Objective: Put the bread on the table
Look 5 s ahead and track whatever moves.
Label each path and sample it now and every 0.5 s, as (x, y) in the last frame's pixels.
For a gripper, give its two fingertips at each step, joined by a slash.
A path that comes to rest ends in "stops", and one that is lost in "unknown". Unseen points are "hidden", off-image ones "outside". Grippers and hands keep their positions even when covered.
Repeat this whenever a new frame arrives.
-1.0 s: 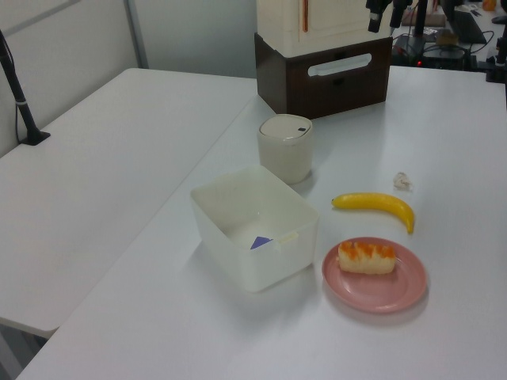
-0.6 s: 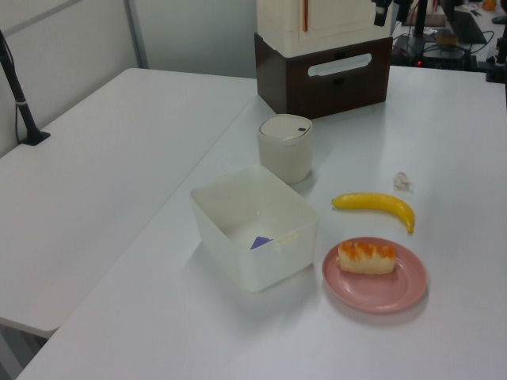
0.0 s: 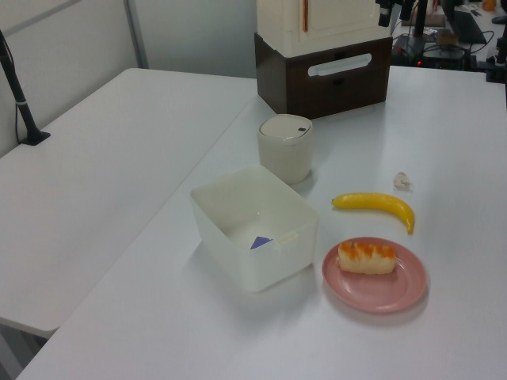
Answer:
orange-topped bread roll: (367, 258) (367, 258) (367, 258) (367, 258) (367, 258) (367, 258) (367, 258) (367, 258) (367, 257) (365, 250) (360, 235)
gripper: (405, 19)/(384, 26) (403, 17)/(389, 27) (407, 18)/(395, 29) (408, 19)/(398, 31) (414, 21)/(406, 35) (392, 67)/(384, 89) (371, 150)/(366, 182) (370, 195)/(367, 230) (376, 225)/(378, 263) (371, 236)/(374, 268) (369, 243)/(369, 252)

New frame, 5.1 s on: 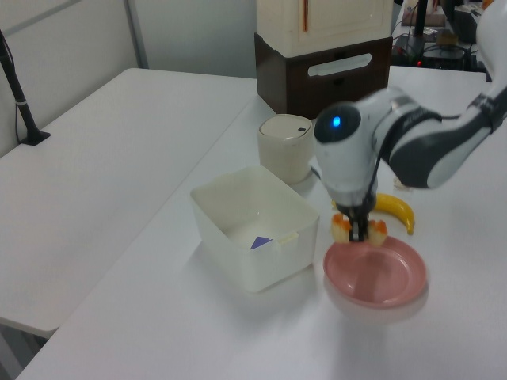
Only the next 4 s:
orange-topped bread roll: (359, 230) (350, 174) (360, 147) (369, 160) (362, 168) stops
gripper: (365, 231)/(364, 239) (354, 175)/(353, 179) (365, 147)/(363, 150) (378, 142)/(367, 157) (375, 123)/(355, 146) (371, 72)/(347, 89) (390, 23)/(364, 34) (389, 28)/(364, 39) (389, 37)/(367, 42)

